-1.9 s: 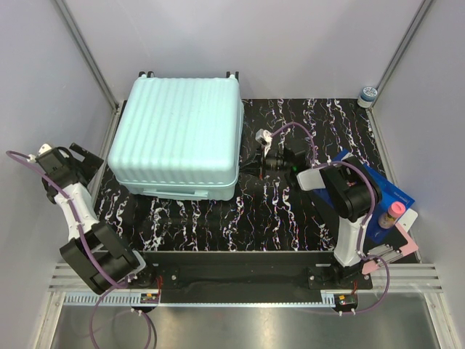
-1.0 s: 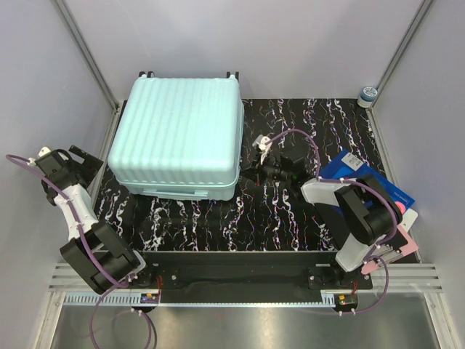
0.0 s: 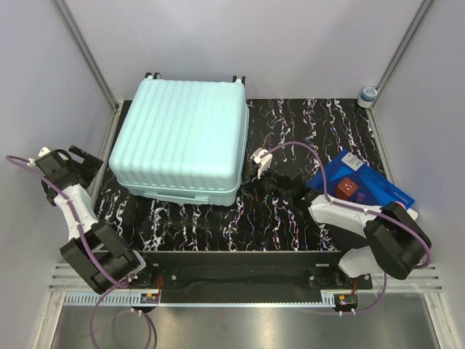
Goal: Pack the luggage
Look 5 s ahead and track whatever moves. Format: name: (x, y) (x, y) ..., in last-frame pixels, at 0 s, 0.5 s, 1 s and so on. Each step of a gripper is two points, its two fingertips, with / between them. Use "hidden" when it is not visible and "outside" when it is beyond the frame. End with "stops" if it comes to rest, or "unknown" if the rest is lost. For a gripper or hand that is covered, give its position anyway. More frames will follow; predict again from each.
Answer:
mint hard-shell suitcase: (181, 141) (182, 142) (183, 142) (194, 146) (201, 149) (204, 151) (204, 152) (204, 152) (205, 151) (206, 151) (211, 151)
robot's left gripper: (86, 182)/(99, 161) (80, 190)/(90, 167) (88, 191)/(100, 169) (114, 183)/(130, 165) (121, 181)/(137, 164) (124, 174)/(139, 156) (101, 183)/(115, 161) (107, 204)/(124, 184) (119, 201)/(138, 185) (121, 199)/(140, 184) (122, 191)/(141, 176)
robot's right gripper: (241, 186)/(241, 186) (243, 187)/(243, 187) (246, 186)/(246, 186) (260, 185)/(260, 185) (267, 190)/(267, 190) (269, 198)/(269, 198) (268, 198)/(268, 198) (268, 198)/(268, 198) (267, 197)/(267, 197) (268, 198)/(268, 198) (268, 204)/(268, 204)

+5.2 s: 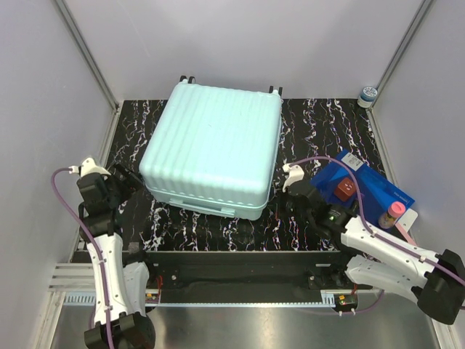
mint hard-shell suitcase: (212, 151) (218, 152) (219, 152) (224, 146) (226, 143) (228, 141) (228, 141) (228, 141) (233, 141) stops
robot's left gripper: (122, 188)/(141, 174) (141, 188)/(157, 176) (151, 191)/(167, 181) (163, 186)/(179, 175) (167, 175)/(184, 167) (168, 191)/(182, 184) (173, 191)/(186, 182) (181, 187)/(191, 179) (189, 184)/(192, 181) (189, 183)/(192, 179) (183, 184)/(186, 180)
robot's right gripper: (267, 205)/(267, 205) (258, 218)/(258, 218) (257, 218)/(257, 218) (255, 212)/(255, 212) (255, 207)/(255, 207) (255, 207)/(255, 207) (255, 207)/(255, 207) (255, 207)/(255, 207) (253, 210)/(253, 210) (248, 214)/(248, 214) (234, 221)/(234, 221)

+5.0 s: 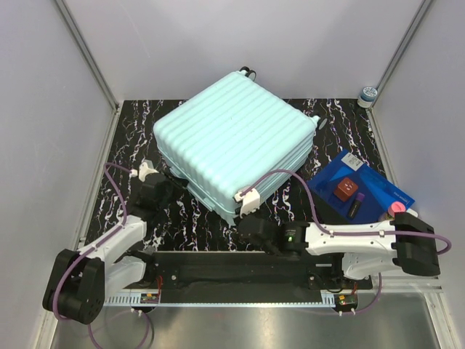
robot's left gripper: (184, 184)/(187, 180) (179, 182)/(182, 180) (179, 182)/(181, 181) (178, 182)/(179, 181) (179, 183)/(181, 181) (161, 187)/(178, 177) (166, 188)/(185, 182) (168, 190)/(187, 185) (170, 195)/(189, 191) (176, 194)/(194, 194) (178, 193)/(196, 197)
robot's right gripper: (235, 221)/(235, 221) (218, 221)/(218, 221) (208, 216)/(208, 216) (200, 211)/(200, 211) (190, 214)/(196, 210) (199, 213)/(216, 203) (274, 108)/(300, 113) (318, 109)/(338, 123) (309, 118)/(326, 136) (304, 124)/(319, 140) (305, 125)/(319, 137)

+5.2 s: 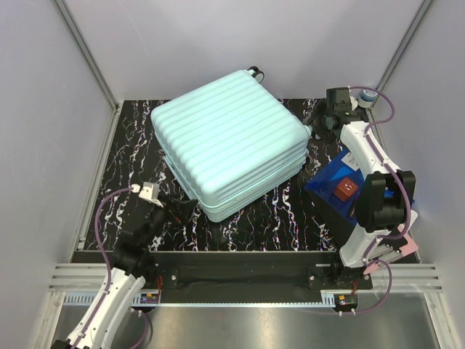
robot's left gripper: (179, 195)/(196, 199) (183, 199)/(200, 205) (188, 202)/(204, 209) (183, 198)/(200, 204) (182, 198)/(199, 204) (182, 197)/(199, 204) (183, 198)/(200, 205) (190, 199)/(205, 207) (200, 201)/(216, 212) (200, 197)/(218, 207) (209, 200)/(221, 207)
robot's right gripper: (305, 125)/(319, 137) (306, 115)/(319, 125) (308, 110)/(311, 112) (316, 112)/(337, 127) (299, 117)/(317, 134) (299, 117)/(312, 137) (301, 119)/(307, 129) (299, 110)/(306, 120) stops

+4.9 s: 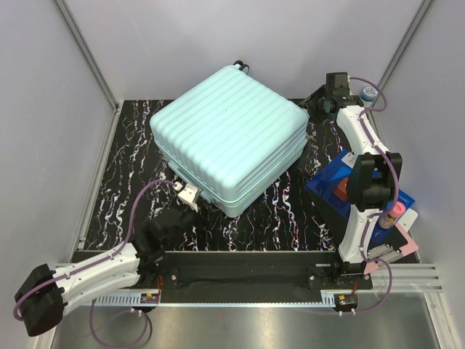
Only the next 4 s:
robot's left gripper: (207, 201)/(221, 209) (212, 203)/(223, 209) (215, 202)/(223, 205) (221, 203)/(221, 203) (214, 201)/(214, 201) (207, 196)/(207, 196) (197, 190)/(197, 190) (187, 183)/(187, 183) (176, 175)/(176, 175)

